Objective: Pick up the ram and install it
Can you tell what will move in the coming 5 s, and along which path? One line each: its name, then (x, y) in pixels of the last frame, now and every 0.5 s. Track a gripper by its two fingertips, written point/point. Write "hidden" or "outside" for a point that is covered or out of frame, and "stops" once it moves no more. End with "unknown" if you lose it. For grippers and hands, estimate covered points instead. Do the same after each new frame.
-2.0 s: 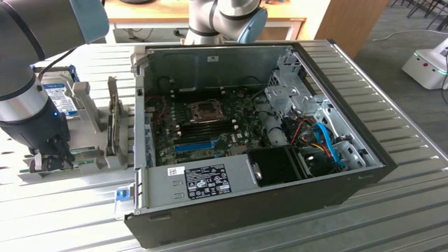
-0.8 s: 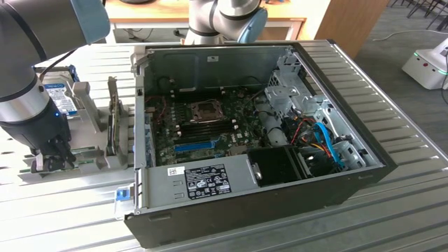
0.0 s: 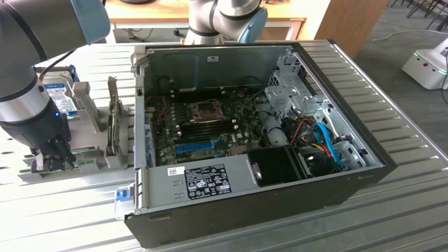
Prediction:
black robot gripper: (69, 169)/(70, 161) (69, 169)/(70, 161) (69, 168)/(70, 161) (69, 167)/(70, 163) (69, 166)/(69, 164) (69, 166)/(69, 164) (68, 165)/(69, 163) (68, 164)/(68, 162) (67, 163)/(68, 161) (66, 161)/(67, 159) (65, 160)/(65, 158)

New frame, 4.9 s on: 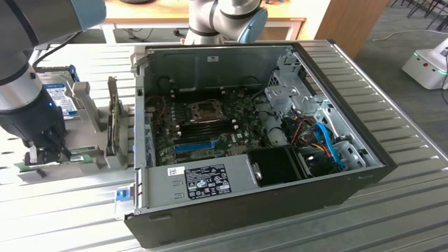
green RAM stick: (54, 162) (52, 160) (49, 157) (45, 153) (42, 149) (40, 145) (37, 140) (34, 136) (30, 131) (27, 127) (23, 122)
black robot gripper: (65, 160)/(66, 158) (63, 158)/(64, 156) (60, 155)/(61, 152) (57, 151)/(58, 148) (54, 147)/(55, 145) (51, 143)/(52, 141) (48, 139)/(49, 137) (45, 135)/(45, 133) (41, 130)/(42, 128) (37, 125)/(38, 123) (34, 120)/(34, 118)

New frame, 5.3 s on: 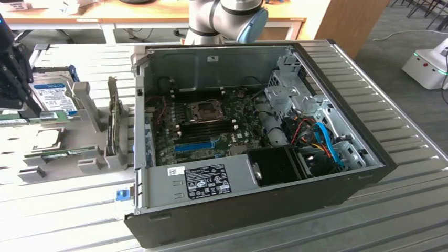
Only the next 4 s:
green RAM stick: (21, 119) (18, 115) (15, 110) (12, 106) (10, 103) (9, 102) (10, 101) (15, 101) (24, 100)
black robot gripper: (31, 117)/(32, 115) (28, 113)/(29, 110) (25, 108)/(26, 106) (22, 104)/(23, 102) (19, 100)/(20, 98) (18, 99)/(19, 97) (20, 98)/(21, 96) (25, 98)/(26, 96) (35, 97)/(36, 95)

